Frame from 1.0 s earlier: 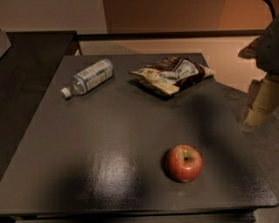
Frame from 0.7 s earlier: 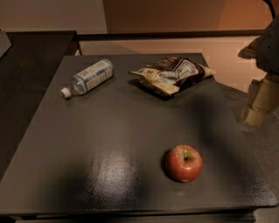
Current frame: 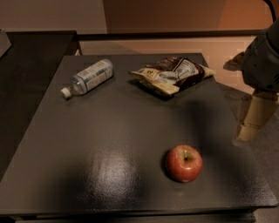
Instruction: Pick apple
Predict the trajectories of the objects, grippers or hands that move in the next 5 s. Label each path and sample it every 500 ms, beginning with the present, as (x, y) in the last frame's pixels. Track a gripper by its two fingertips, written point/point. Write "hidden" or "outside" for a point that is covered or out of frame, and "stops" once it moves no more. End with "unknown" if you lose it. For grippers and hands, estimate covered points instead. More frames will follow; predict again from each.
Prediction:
red apple: (184, 163) (184, 163) (184, 163) (184, 163) (184, 163) (184, 163) (183, 161) (185, 154) (184, 142) (178, 122) (170, 102)
robot gripper: (224, 67)/(237, 145) (209, 85)/(229, 165) (195, 104)/(222, 186) (181, 119)/(214, 204) (170, 127)/(205, 214) (167, 131)/(196, 206) (168, 143)/(183, 185) (170, 136)/(185, 179) (169, 125)/(183, 168) (161, 101)/(177, 151) (150, 82)/(170, 134)

